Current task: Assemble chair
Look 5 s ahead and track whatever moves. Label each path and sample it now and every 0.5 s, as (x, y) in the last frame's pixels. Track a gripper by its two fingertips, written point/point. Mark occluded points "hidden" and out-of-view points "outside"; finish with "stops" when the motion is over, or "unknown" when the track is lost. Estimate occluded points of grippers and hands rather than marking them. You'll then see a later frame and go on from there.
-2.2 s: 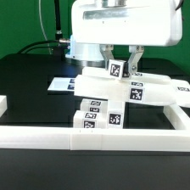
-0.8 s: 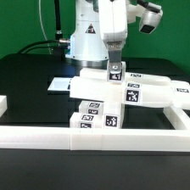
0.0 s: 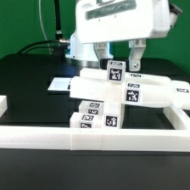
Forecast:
gripper: (105, 69)/(130, 70) (103, 62)/(140, 61) (96, 63)/(135, 62) (100, 61)/(137, 59) (107, 63)/(142, 60) (104, 64)/(132, 60) (107, 65)/(124, 60) (110, 68)/(117, 62) (111, 70)/(114, 63) (110, 68)/(114, 65) (107, 67)/(117, 66)

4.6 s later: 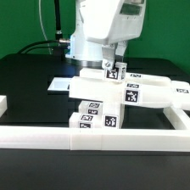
white cube nut with markers: (115, 72) (115, 72) (112, 72) (110, 71) (107, 71) (104, 71) (104, 73) (107, 74) stops
white partly assembled chair: (123, 96) (122, 97) (122, 97) (121, 97) (121, 97) (120, 97) (113, 96) (115, 96) stops
gripper: (109, 67)/(115, 65) (107, 67)/(117, 66) (101, 66)/(116, 66) (100, 65)/(117, 67) (100, 66)/(116, 67) (101, 65)/(114, 68) (105, 67)/(112, 70) (110, 68)/(113, 70) (104, 67)/(119, 72) (96, 68)/(126, 72) (93, 70)/(130, 73)

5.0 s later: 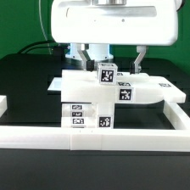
white cube nut with markers: (107, 74) (107, 74) (107, 74) (108, 74) (106, 74) (104, 74) (101, 74) (99, 74) (99, 74) (101, 74) (103, 74)
white partly assembled chair: (115, 96) (115, 96) (115, 96) (115, 96) (115, 96) (113, 96) (111, 96) (109, 96) (110, 96) (111, 96) (112, 96)
gripper: (93, 70)/(130, 73) (91, 72)/(130, 72) (88, 73)/(125, 72) (98, 73)/(115, 72) (98, 72)/(115, 73) (99, 72)/(115, 73) (94, 73)/(105, 73) (97, 72)/(102, 73) (100, 72)/(99, 74) (103, 72)/(98, 74) (107, 72)/(98, 75)

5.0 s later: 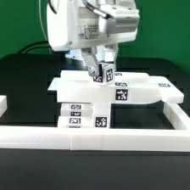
gripper: (107, 72)/(98, 75) (111, 72)/(101, 75) (111, 71)/(98, 76) (103, 71)/(108, 75) (96, 69)/(124, 70) (91, 70)/(127, 70) (92, 70)/(131, 68) (88, 72)/(122, 69) (91, 73)/(119, 69) (92, 74)/(109, 69) (95, 73)/(103, 70)

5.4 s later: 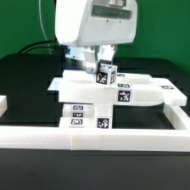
white cube nut with markers: (106, 75) (104, 76) stops
gripper: (94, 72)/(103, 70) (92, 72)/(105, 71) (91, 71)/(107, 72) (91, 71)/(108, 72) (96, 70)/(111, 73) (102, 70)/(114, 73) (108, 71)/(113, 74) (107, 70)/(115, 75) (100, 70)/(123, 74) (93, 72)/(128, 74) (86, 73)/(125, 73)

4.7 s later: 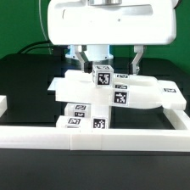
white partly assembled chair: (113, 97) (113, 97) (113, 97) (114, 98) (121, 99) (124, 100) stops
gripper: (91, 72)/(128, 73) (83, 73)/(123, 73) (90, 73)/(113, 73) (95, 73)/(112, 73) (98, 73)/(113, 74) (94, 72)/(118, 75) (98, 56)/(131, 57) (111, 58)/(143, 58) (147, 55)/(177, 55) (143, 60)/(174, 59) (131, 61)/(161, 60)

